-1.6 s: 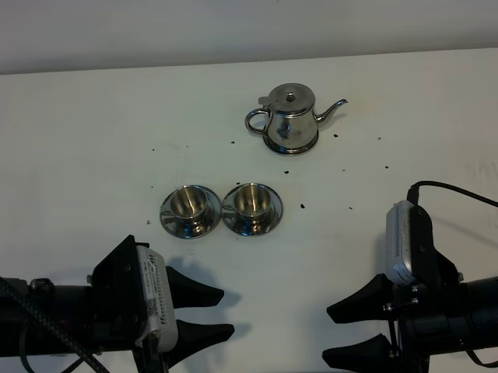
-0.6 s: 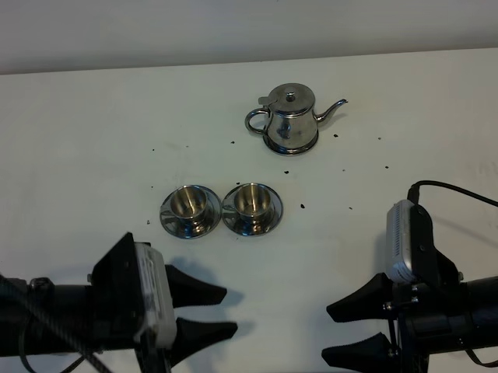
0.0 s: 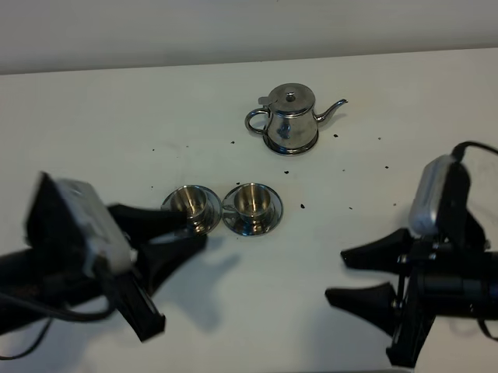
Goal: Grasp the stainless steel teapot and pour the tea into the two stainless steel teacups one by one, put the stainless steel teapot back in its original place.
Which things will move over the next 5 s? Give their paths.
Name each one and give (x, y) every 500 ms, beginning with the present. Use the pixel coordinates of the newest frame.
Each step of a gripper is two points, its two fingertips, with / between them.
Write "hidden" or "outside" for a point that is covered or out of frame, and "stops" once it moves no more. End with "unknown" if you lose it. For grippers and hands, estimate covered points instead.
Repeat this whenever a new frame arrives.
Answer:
left gripper: (187, 218)/(207, 240) (159, 158)/(183, 182) (131, 97)/(159, 123) (78, 158)/(105, 178) outside outside outside outside outside outside outside
right gripper: (342, 255)/(325, 294) (360, 235)/(340, 272) (379, 215)/(355, 250) (390, 208)/(363, 243) (391, 199)/(364, 232) (391, 196)/(364, 229) (391, 196)/(362, 229) (389, 196)/(360, 228) (385, 190)/(356, 221) (357, 146)/(329, 175) (275, 79)/(258, 105)

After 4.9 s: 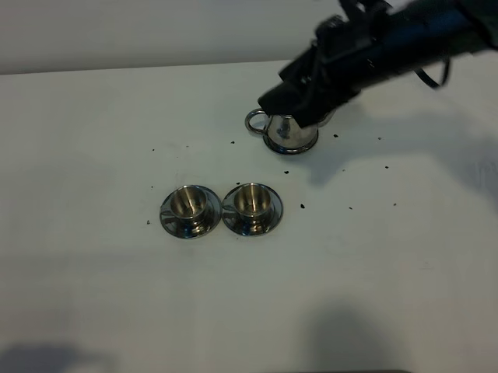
right gripper: (280, 75)/(260, 103) (250, 99)/(246, 120) (220, 123)/(232, 138) (223, 127)/(239, 140) (240, 128)/(257, 140) (245, 141)/(262, 152) (248, 154)/(263, 162) (241, 162)/(256, 169) (243, 156)/(258, 164) (258, 149)/(273, 157) (263, 146)/(277, 154)

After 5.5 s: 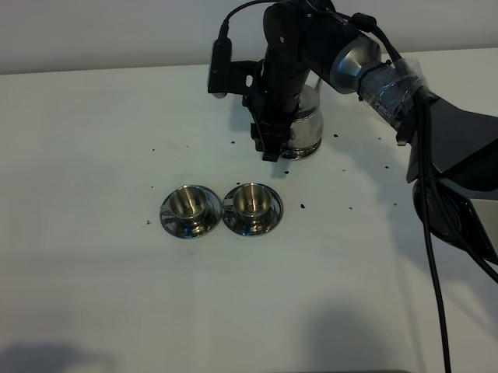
right gripper: (260, 148)/(273, 155) (265, 150)/(279, 159) (272, 151)/(287, 163) (265, 145)/(284, 157) (287, 143)/(312, 138) (280, 140)/(307, 138) (283, 134)/(314, 127) (289, 109)/(308, 98) (311, 120)/(316, 121) (333, 132)/(323, 144) (338, 136)/(325, 149)

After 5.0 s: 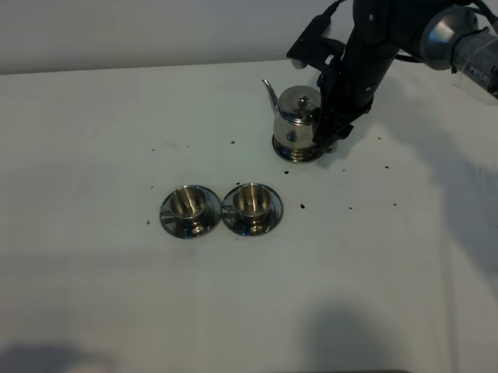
right gripper: (338, 136)/(325, 149) (334, 134)/(322, 146) (333, 141)/(319, 152) (333, 135)/(318, 145) (333, 130)/(318, 141) (334, 131)/(318, 141) (334, 132)/(318, 142) (334, 134)/(318, 144) (332, 137)/(319, 146) (328, 141)/(321, 145) (327, 133)/(321, 137)

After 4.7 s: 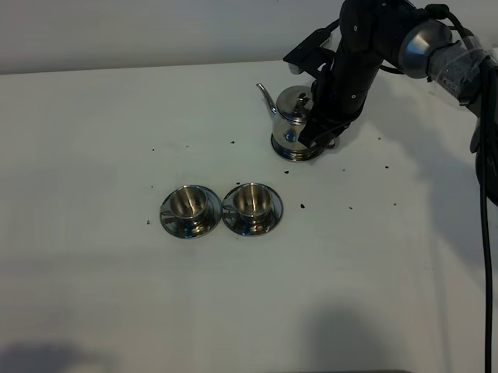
stainless steel teapot: (298, 120) (298, 105) (300, 94) (307, 115) (317, 173) (320, 199) (317, 196) (313, 195) (310, 193) (308, 192) hidden
right gripper: (327, 141)/(321, 145) (327, 126)/(321, 131) (335, 118)/(329, 122) (351, 138)/(346, 143) (369, 192)/(364, 197) (368, 216)/(364, 222) (360, 209)/(358, 215) (353, 202)/(352, 208) (347, 197)/(346, 203) (342, 191)/(341, 197) (337, 184)/(337, 190)

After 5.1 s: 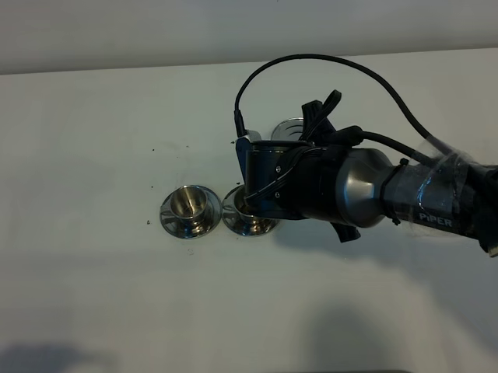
stainless steel teapot: hidden hidden hidden hidden hidden hidden hidden hidden (296, 197) (281, 197) (242, 168)
right gripper: (336, 183)/(336, 189) (334, 179)/(334, 185) (332, 177)/(333, 183) (330, 175)/(331, 181) (327, 172)/(329, 178) (329, 174)/(331, 181) (336, 185)/(335, 192) (343, 201)/(340, 207) (341, 220)/(335, 226) (326, 222)/(321, 228) (288, 183)/(284, 189)

